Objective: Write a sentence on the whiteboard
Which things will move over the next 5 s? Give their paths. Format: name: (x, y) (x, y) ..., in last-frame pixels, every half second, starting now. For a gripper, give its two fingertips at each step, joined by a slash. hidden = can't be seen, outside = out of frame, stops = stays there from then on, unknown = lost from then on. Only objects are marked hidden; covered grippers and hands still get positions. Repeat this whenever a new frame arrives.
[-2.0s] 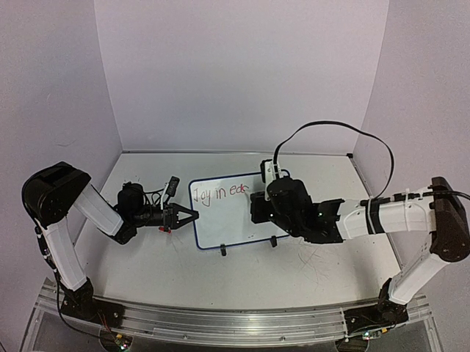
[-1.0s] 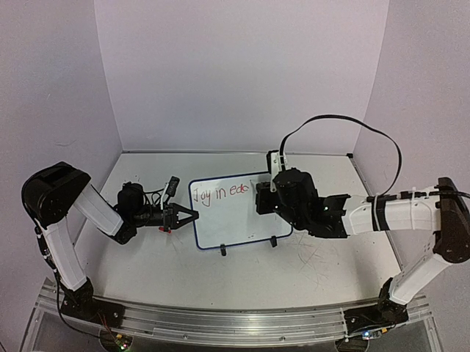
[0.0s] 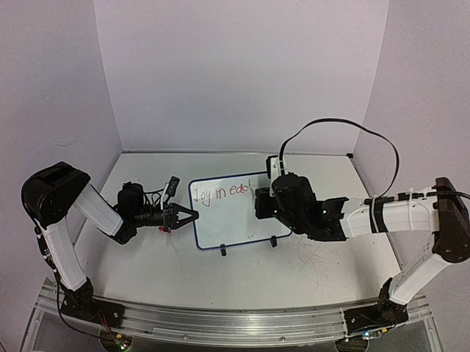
red whiteboard marker: (257, 197) (257, 202) (256, 200) (256, 196) (257, 196) (258, 198) (259, 200) (260, 202) (267, 192) (278, 187) (276, 189)
right gripper: (257, 192)/(256, 198) (257, 198)/(256, 204) (257, 196)/(256, 201) (257, 191)/(256, 197) (258, 192)/(256, 198) (259, 194)/(257, 200) (260, 195)/(258, 201) (260, 198)/(259, 203) (266, 188)/(265, 193) (277, 184)/(276, 189) (275, 186)/(274, 191)

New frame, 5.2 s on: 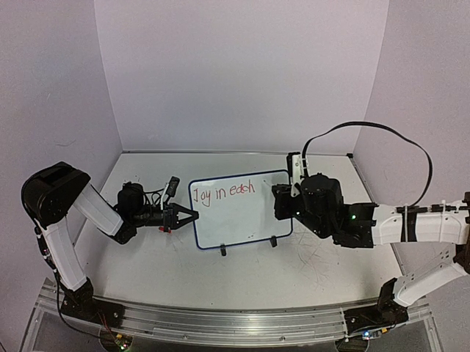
red whiteboard marker: (275, 190) (272, 189) (267, 187) (266, 188) (269, 189) (268, 190) (268, 190) (266, 192) (266, 194) stops
right gripper: (274, 187)/(273, 192) (270, 186)/(270, 191) (265, 185)/(265, 190) (264, 186)/(264, 191) (267, 187)/(267, 192) (267, 187)/(267, 192) (267, 187)/(266, 192) (266, 188)/(265, 194) (266, 190)/(265, 196) stops

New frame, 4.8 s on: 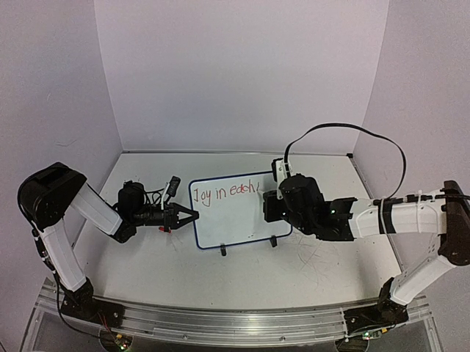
red whiteboard marker: (265, 198) (265, 193) (266, 193) (267, 195) (269, 197) (267, 193) (268, 192) (269, 196) (269, 198) (274, 190) (273, 190)
right gripper: (265, 194)/(264, 200) (266, 189)/(264, 195) (267, 188)/(265, 194) (268, 191)/(267, 197) (269, 193)/(268, 199) (268, 189)/(267, 195) (269, 188)/(267, 194) (269, 192)/(268, 198) (270, 195)/(269, 201) (275, 187)/(273, 193) (274, 187)/(272, 192)

